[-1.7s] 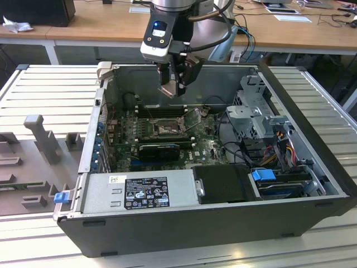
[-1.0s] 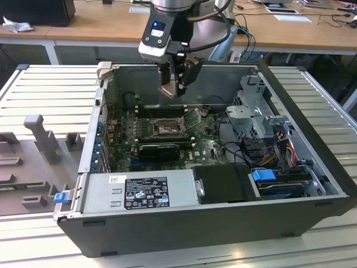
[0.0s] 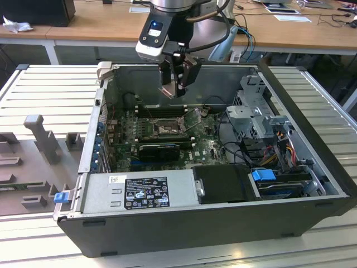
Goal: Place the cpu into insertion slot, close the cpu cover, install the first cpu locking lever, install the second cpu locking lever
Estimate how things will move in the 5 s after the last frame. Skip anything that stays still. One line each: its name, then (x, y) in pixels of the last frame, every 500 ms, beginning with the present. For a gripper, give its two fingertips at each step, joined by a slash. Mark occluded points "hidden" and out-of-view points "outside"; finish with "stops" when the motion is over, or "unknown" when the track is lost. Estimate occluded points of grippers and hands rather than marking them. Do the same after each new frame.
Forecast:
gripper: (179, 96)/(167, 86) (179, 96)/(168, 86) (178, 98)/(169, 87) (178, 98)/(170, 87) (177, 99)/(171, 87) (177, 100)/(171, 88) (177, 100)/(171, 89) stops

